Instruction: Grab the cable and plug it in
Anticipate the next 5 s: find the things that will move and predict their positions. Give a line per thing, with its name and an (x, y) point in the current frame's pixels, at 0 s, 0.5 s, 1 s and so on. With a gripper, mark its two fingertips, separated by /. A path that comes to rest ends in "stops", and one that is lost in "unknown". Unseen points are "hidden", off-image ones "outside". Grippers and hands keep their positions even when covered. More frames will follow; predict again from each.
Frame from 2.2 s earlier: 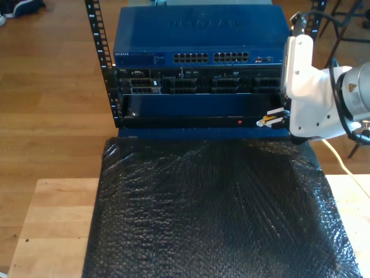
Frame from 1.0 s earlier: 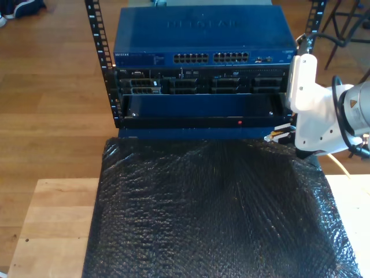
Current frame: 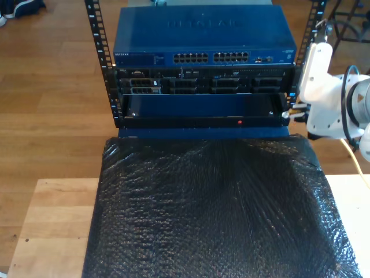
yellow ethernet cable: (339, 137) (341, 132) (336, 134) (329, 141) (323, 146) (320, 147) (320, 145) stops
robot's right gripper: (302, 116)/(303, 111) (302, 107)/(303, 102) (299, 102)/(299, 98) (278, 98)/(278, 93) (261, 96)/(261, 92) (254, 95)/(254, 91) (254, 81)/(254, 77) (258, 65)/(258, 61) (263, 66)/(263, 62) (260, 63)/(260, 59) (252, 63)/(253, 59)

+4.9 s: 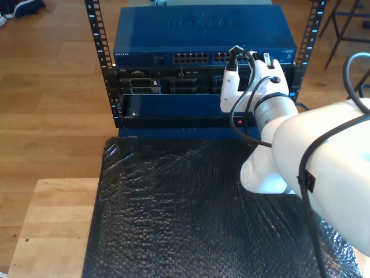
yellow ethernet cable: (319, 143) (318, 145) (315, 145) (315, 148) stops
robot's right gripper: (256, 62)/(257, 58) (255, 65)/(256, 61) (249, 61)/(249, 57) (254, 62)/(255, 59) (252, 71)/(253, 68) (252, 70)/(253, 67) (250, 69)/(251, 66) (253, 68)/(254, 65) (255, 67)/(256, 64) (255, 68)/(256, 64) (250, 66)/(250, 63)

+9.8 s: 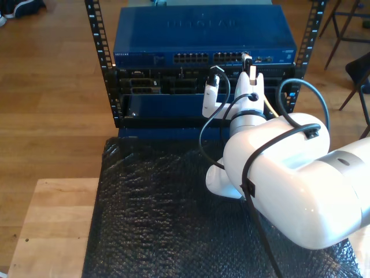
robot's right gripper: (249, 65)/(250, 62) (250, 68)/(251, 64) (252, 65)/(252, 62) (251, 65)/(251, 62) (250, 63)/(251, 60) (250, 65)/(251, 62) (250, 64)/(251, 61) (252, 62)/(252, 59) (251, 62)/(252, 59) (254, 67)/(256, 61) (250, 88)/(252, 76)

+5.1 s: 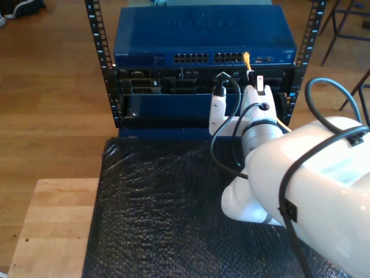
robot's right gripper: (251, 91)/(253, 78) (272, 89)/(276, 72) (312, 95)/(316, 68) outside outside outside outside outside outside outside outside

